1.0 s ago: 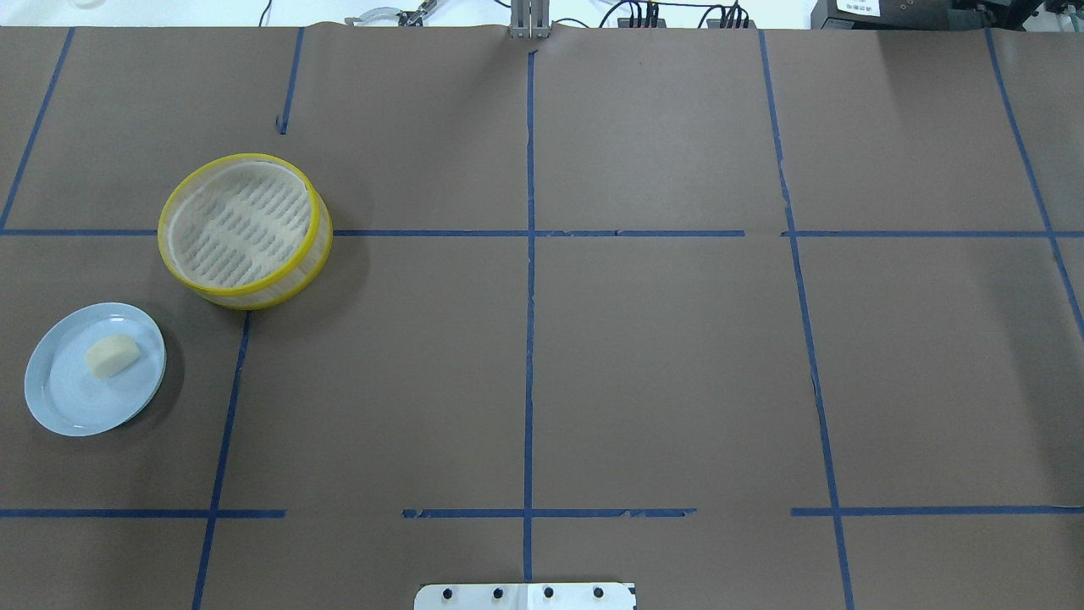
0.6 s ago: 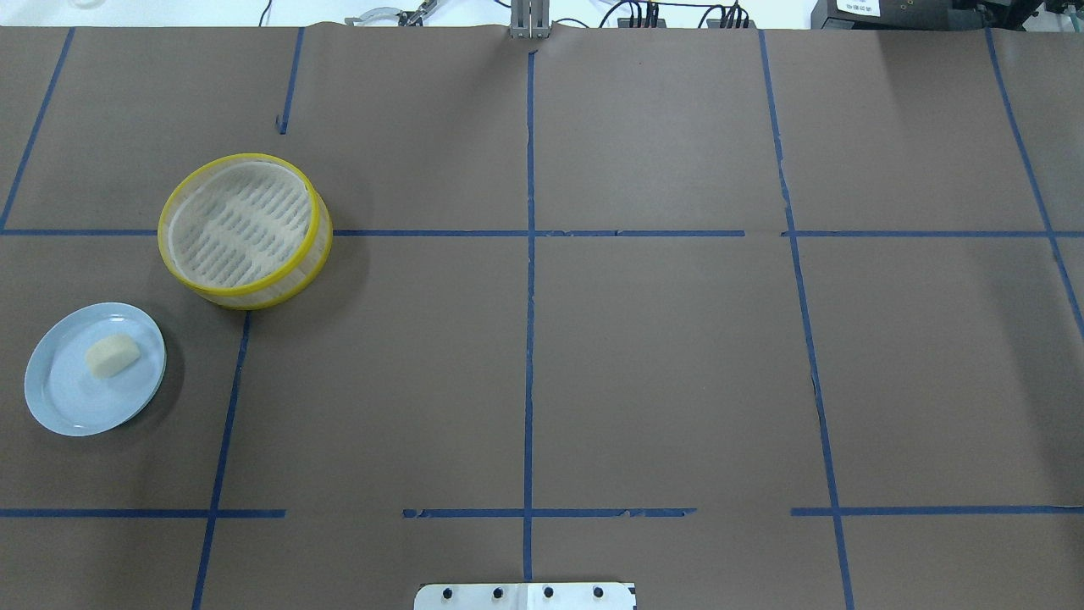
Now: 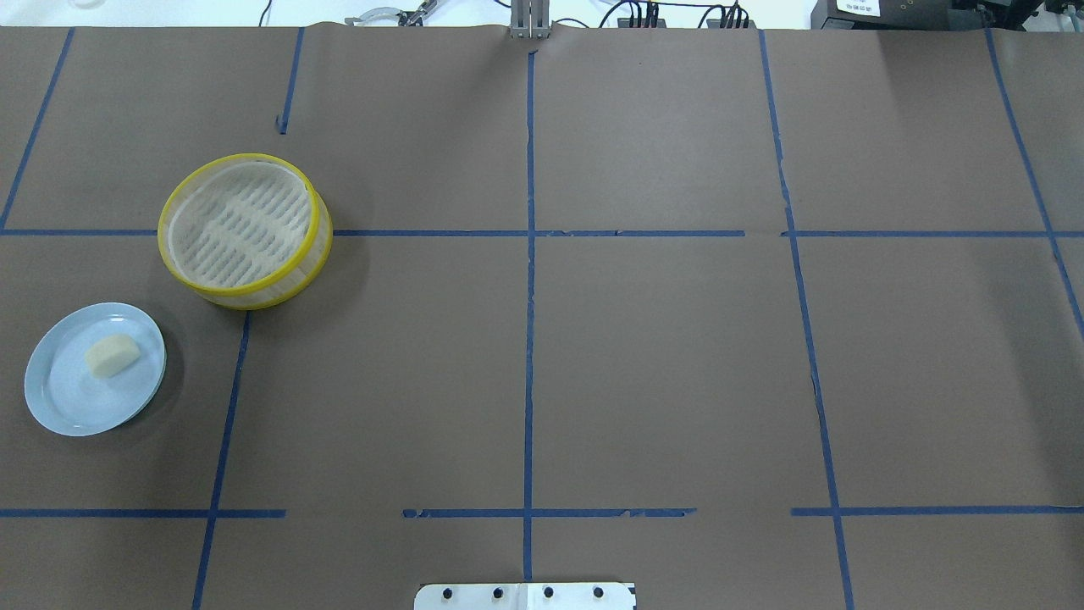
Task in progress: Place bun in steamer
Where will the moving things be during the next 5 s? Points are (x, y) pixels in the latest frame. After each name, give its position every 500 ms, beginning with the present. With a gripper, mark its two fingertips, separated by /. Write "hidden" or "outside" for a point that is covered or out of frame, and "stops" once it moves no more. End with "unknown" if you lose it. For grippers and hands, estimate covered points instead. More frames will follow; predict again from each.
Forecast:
white steamed bun: (112, 354) (112, 354) (112, 354) (112, 354) (112, 354) (112, 354) (112, 355) (111, 353) (109, 346) (73, 277) (114, 189)
robot's left gripper: outside outside outside outside/(40, 341) (51, 352)/(115, 350) (68, 360)/(131, 359) (78, 360)/(137, 360) (106, 361)/(124, 361) (105, 354)/(116, 354) (54, 289)/(67, 290) (97, 178)/(111, 179)

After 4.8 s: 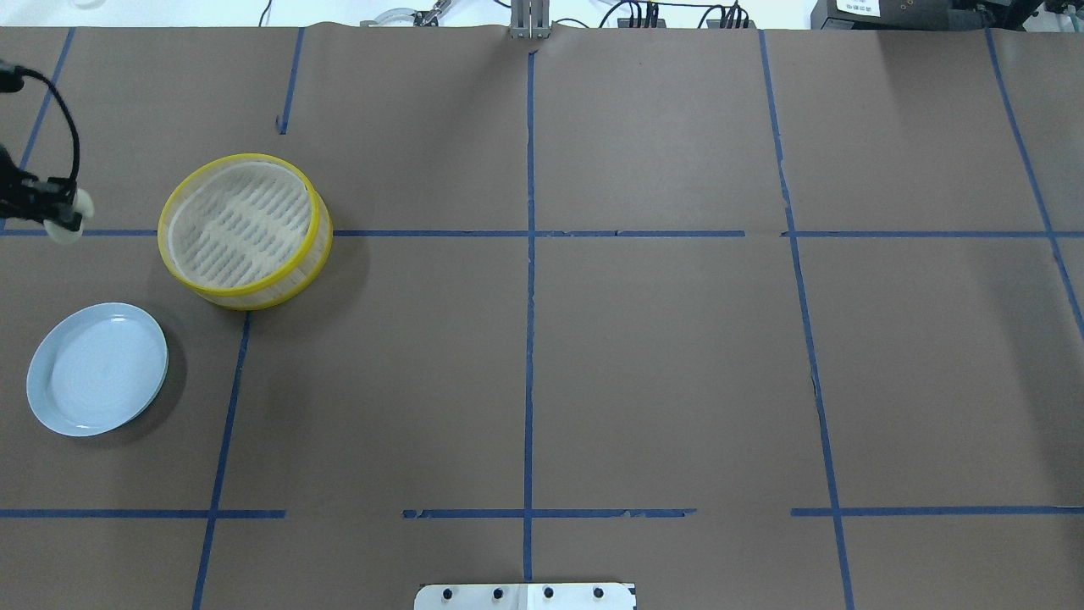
white steamed bun: (69, 215) (164, 169) (225, 208) (246, 225) stops
robot's left gripper: (60, 224)/(74, 224) (165, 175)/(179, 177) (229, 219)/(241, 220) (231, 229)/(250, 231) (213, 213)/(271, 220) (122, 144)/(192, 153) outside outside outside outside outside

